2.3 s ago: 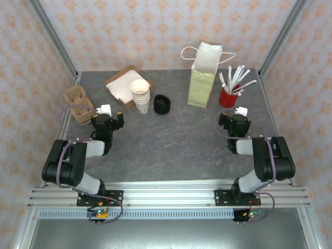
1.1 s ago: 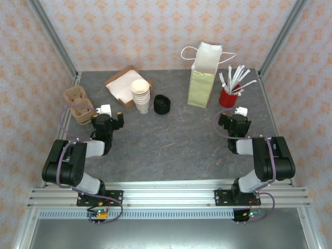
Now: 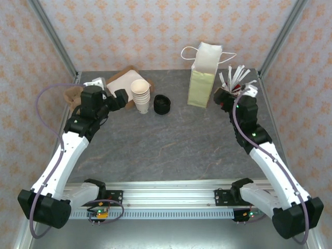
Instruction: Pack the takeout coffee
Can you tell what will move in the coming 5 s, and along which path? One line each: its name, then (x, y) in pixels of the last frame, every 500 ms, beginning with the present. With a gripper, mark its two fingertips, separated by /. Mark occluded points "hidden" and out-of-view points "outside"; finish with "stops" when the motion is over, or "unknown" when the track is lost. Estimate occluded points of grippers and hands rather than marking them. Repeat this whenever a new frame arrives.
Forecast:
brown paper cup: (141, 91) (141, 91) (141, 91) (141, 91) (141, 91) (141, 90) (143, 86) (145, 79) (162, 112) (174, 139) (174, 141)
robot's left gripper: (106, 98)/(123, 93) (119, 95)/(131, 92) (127, 87)/(133, 86) (129, 85)/(133, 84) (130, 86)/(133, 86) (131, 86)/(132, 86) (132, 84)/(132, 84) (127, 72)/(127, 72) (157, 113)/(157, 113) (165, 135)/(165, 135) (162, 133)/(169, 134)
robot's right gripper: (222, 89)/(238, 97) (194, 95)/(211, 97) (184, 103)/(200, 103) (183, 104)/(199, 104) (183, 105)/(199, 105) (183, 105)/(199, 106) (183, 106)/(199, 106) (184, 103)/(201, 103) (202, 98)/(220, 100) (202, 106)/(219, 108) (200, 107)/(217, 108)

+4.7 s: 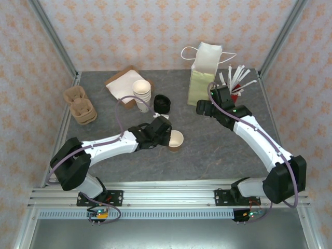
robot's left gripper: (166, 135)/(166, 135) (157, 126)/(166, 127) (134, 115)/(144, 114) (133, 116)/(143, 115) stops
robot's right gripper: (201, 106)/(219, 108) (190, 107)/(206, 108) (171, 102)/(180, 103) (167, 100)/(173, 100) (168, 102)/(173, 102) stops

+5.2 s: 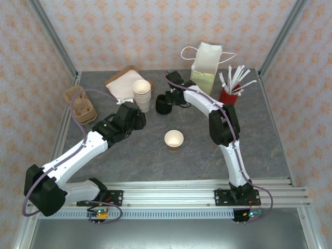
black plastic lid: (163, 102) (163, 97) (164, 95) (163, 97) (163, 98) (163, 97) (163, 97) (163, 95) (164, 93) (165, 88) (164, 84)
robot's left gripper: (131, 118)/(141, 117) (131, 118)/(141, 117) (133, 118)/(143, 116) (139, 114)/(149, 112) (150, 103)/(158, 100) (151, 100)/(159, 96) (155, 100)/(160, 97) (156, 98)/(158, 97) (157, 95)/(158, 94) (159, 94)/(160, 93) (156, 82)/(156, 81)
robot's right gripper: (170, 102)/(173, 102) (171, 100)/(172, 100) (172, 96)/(174, 96) (170, 98)/(172, 98) (168, 98)/(170, 99) (168, 99)/(170, 100) (168, 98)/(170, 98) (168, 96)/(172, 97) (176, 92)/(184, 93) (190, 90)/(200, 92) (180, 76)/(183, 87)

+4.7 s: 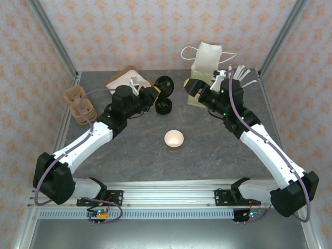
black plastic lid: (164, 87) (164, 82) (165, 78) (165, 78) (167, 83) (168, 86) (167, 90) (169, 91) (184, 85) (179, 70) (178, 69)
robot's left gripper: (159, 92)/(160, 91) (157, 82)/(157, 81) (160, 81)/(160, 80) (161, 80)/(161, 80) (160, 84)/(161, 84) (161, 87)/(162, 87) (158, 91)/(160, 91) (157, 92)/(160, 91) (146, 85)/(156, 82) (163, 72)/(164, 63) (169, 69)/(170, 57)
robot's right gripper: (186, 83)/(195, 88) (175, 68)/(175, 81) (168, 65)/(167, 78) (170, 76)/(178, 79) (175, 82)/(180, 81) (176, 83)/(183, 82) (175, 87)/(180, 86) (175, 88)/(177, 88) (194, 87)/(195, 87) (178, 72)/(178, 73) (175, 71)/(175, 71)

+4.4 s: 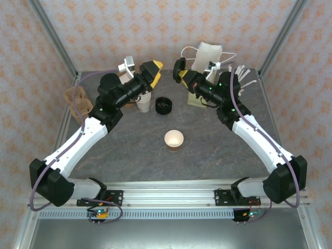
black plastic lid: (179, 70) (178, 69) (177, 68) (176, 66) (176, 66) (171, 95) (170, 130) (174, 138) stops
robot's left gripper: (160, 74)/(162, 65) (169, 70)/(169, 58) (172, 70)/(173, 59) (173, 69)/(174, 60) (173, 69)/(174, 61) (163, 93)/(173, 90) (162, 129)/(172, 135) (170, 131)/(179, 138) stops
robot's right gripper: (180, 74)/(181, 75) (175, 71)/(175, 72) (174, 71)/(174, 72) (174, 71)/(174, 72) (174, 70)/(174, 73) (205, 75)/(208, 81) (203, 101)/(216, 108) (202, 113)/(219, 118) stops

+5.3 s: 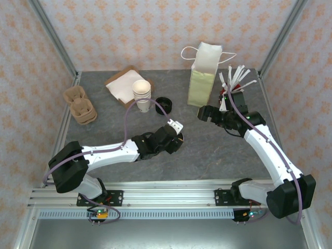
robot's left gripper: (170, 132)/(179, 139) (171, 132)/(181, 139) (169, 132)/(179, 139) (167, 132)/(177, 139) (167, 133)/(177, 138) (166, 134)/(176, 139) (169, 133)/(179, 139) (170, 134)/(180, 139) (170, 134)/(181, 139) (168, 136)/(181, 143) (164, 138)/(178, 146)

